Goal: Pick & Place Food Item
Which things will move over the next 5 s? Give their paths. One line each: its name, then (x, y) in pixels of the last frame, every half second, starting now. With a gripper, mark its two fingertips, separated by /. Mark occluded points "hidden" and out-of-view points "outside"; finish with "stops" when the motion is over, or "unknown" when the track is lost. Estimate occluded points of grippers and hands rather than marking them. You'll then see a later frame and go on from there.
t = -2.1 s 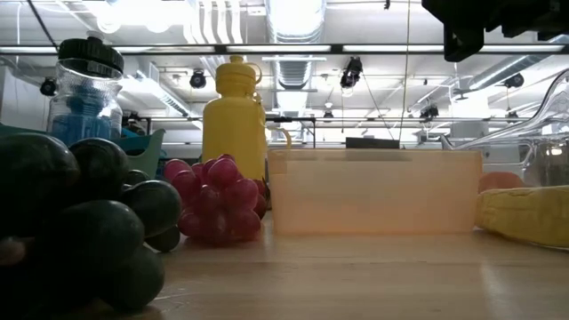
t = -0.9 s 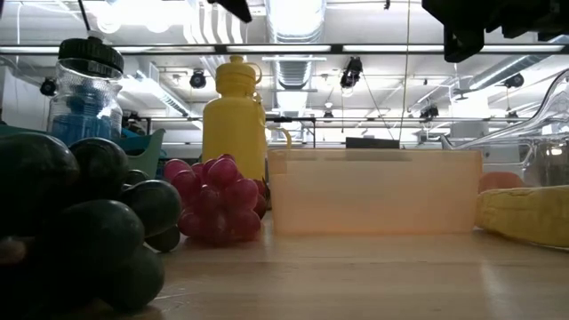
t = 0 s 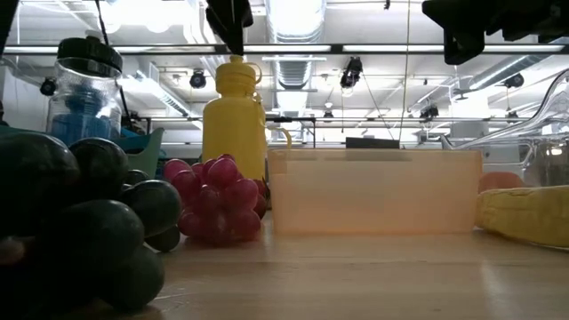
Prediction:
yellow water bottle: (235, 140) (235, 140) (235, 140) (235, 140) (231, 140) (228, 139) (227, 139) (224, 137) (213, 122) (217, 86) hidden
robot's left gripper: (241, 49)/(233, 19) (249, 53)/(242, 23) (250, 59)/(241, 28) (246, 65)/(237, 33) (241, 64)/(235, 45) (236, 68)/(232, 56) (236, 66)/(234, 59) (237, 64)/(235, 58) (229, 50)/(227, 44) outside outside

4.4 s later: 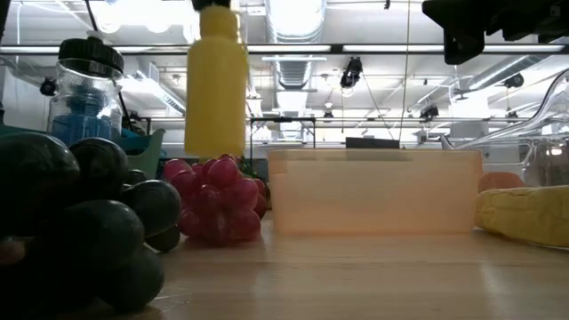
robot's left gripper: (226, 6)/outside outside outside outside outside outside outside outside outside outside outside

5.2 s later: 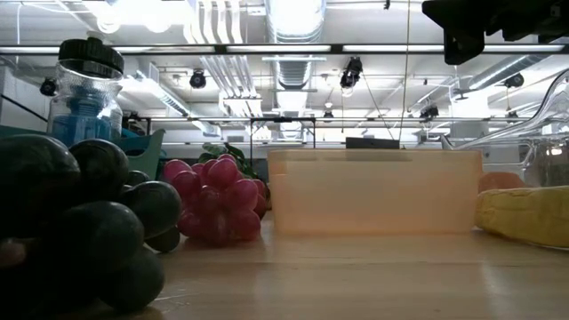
yellow water bottle: hidden hidden (27, 7) (69, 2) hidden hidden hidden hidden hidden hidden hidden

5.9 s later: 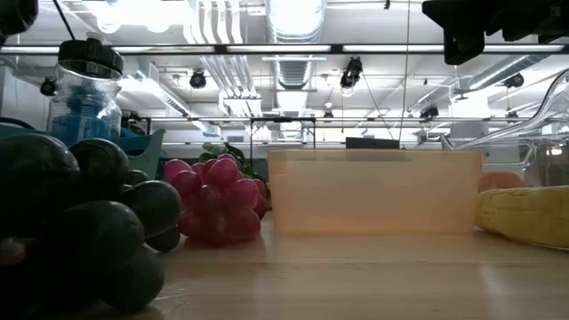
yellow water bottle: hidden hidden hidden hidden (66, 11) (54, 27) (45, 45) (37, 63) (33, 74) (26, 92) (23, 112)
clear bottle with black lid: (84, 132) (84, 132) (84, 132) (84, 132) (84, 132) (86, 132) (90, 133) (95, 133) stops

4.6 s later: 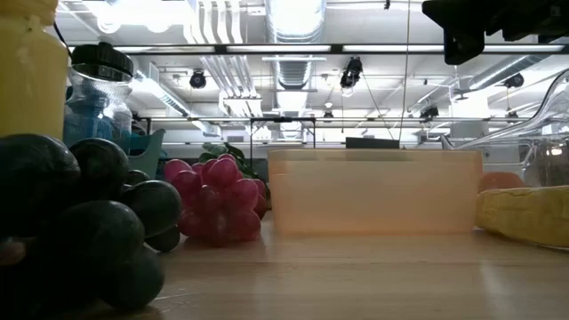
yellow water bottle: (25, 96) (23, 116) (19, 121) (20, 119) (15, 128) (12, 133) (7, 133) stops
robot's left gripper: outside (48, 2)/outside (46, 11)/(36, 3) (56, 7)/outside (49, 20)/(40, 13) (44, 25)/(35, 17) (40, 33)/(18, 15) (36, 19)/outside outside outside outside

